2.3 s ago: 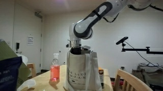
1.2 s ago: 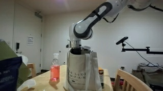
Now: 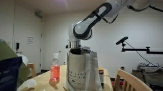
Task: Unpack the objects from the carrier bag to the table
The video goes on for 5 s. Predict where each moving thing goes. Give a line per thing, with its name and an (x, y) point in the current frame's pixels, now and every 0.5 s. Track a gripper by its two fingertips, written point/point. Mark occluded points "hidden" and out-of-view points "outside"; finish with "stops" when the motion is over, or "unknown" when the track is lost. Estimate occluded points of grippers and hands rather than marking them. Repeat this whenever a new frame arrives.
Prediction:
gripper: (77, 69)/(77, 72) (76, 69)/(76, 73) (74, 68)/(74, 72) (74, 68)/(74, 72) (74, 69)/(74, 73) (73, 70)/(73, 74) (73, 70)/(73, 74) (74, 69)/(74, 73) (74, 69)/(74, 72) stops

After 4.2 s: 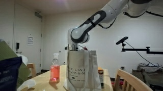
canvas tote bag: (82, 71) (82, 71) (82, 71) (82, 71) (81, 71) (80, 71) (79, 71) (78, 71) (74, 71) (72, 71) (72, 71)
gripper: (74, 69)/(74, 72) (75, 69)/(74, 72) (75, 68)/(75, 72) (74, 69)/(73, 73) (72, 69)/(72, 73) (71, 70)/(70, 73) (70, 71)/(69, 73) (69, 72)/(69, 72) (64, 71)/(64, 72) (62, 68)/(62, 68) (64, 63)/(64, 63)

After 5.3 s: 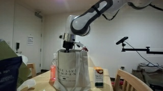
canvas tote bag: (72, 71) (72, 71) (73, 71) (73, 70) (76, 69) (74, 69) (72, 69) (68, 69) (67, 66) (67, 61) (75, 69)
blue Swiss Miss box: hidden hidden hidden (73, 59) (74, 55) (73, 54) (72, 54) (67, 52) (66, 49) (67, 44) (72, 52)
gripper: (64, 64)/(64, 64) (64, 64)/(64, 64) (65, 59)/(65, 59) (67, 52)/(67, 52) (70, 47)/(70, 47) (71, 45)/(71, 46) (69, 48)/(69, 48) (64, 44)/(64, 45) (64, 42)/(64, 42) (64, 33)/(64, 33) (68, 42)/(68, 43)

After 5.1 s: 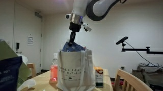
blue Swiss Miss box: (73, 53) (75, 54) (74, 41) (76, 35) (85, 34) (94, 46) (96, 52) (99, 58) (104, 66) (100, 64) (99, 64)
gripper: (70, 45)/(70, 45) (71, 46)/(71, 46) (71, 33)/(71, 34) (73, 26)/(73, 26) (82, 25)/(82, 26) (90, 38)/(90, 39) (91, 45)/(91, 45) (94, 50)/(94, 51) (99, 59)/(99, 59) (94, 57)/(94, 57) (93, 57)/(93, 57)

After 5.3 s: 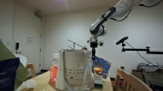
blue Swiss Miss box: (100, 67) (101, 68) (103, 70) (103, 70) (99, 70) (98, 70) stops
gripper: (93, 60)/(93, 60) (94, 61)/(94, 61) (97, 63)/(97, 63) (97, 63)/(97, 64) (93, 63)/(93, 63) (92, 65)/(91, 65) (91, 62)/(90, 64) (89, 52)/(88, 55) (83, 45)/(82, 47) (75, 44)/(76, 47) (72, 46)/(73, 48)

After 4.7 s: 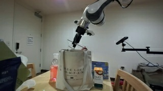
gripper: (73, 44)/(74, 47) (73, 48)/(74, 50) (74, 52)/(75, 54) (73, 53)/(75, 55) (69, 55)/(71, 58) (64, 55)/(66, 58) (62, 53)/(64, 56) (65, 56)/(67, 58) (70, 61)/(72, 64) (72, 66)/(74, 69) (71, 67)/(74, 70)

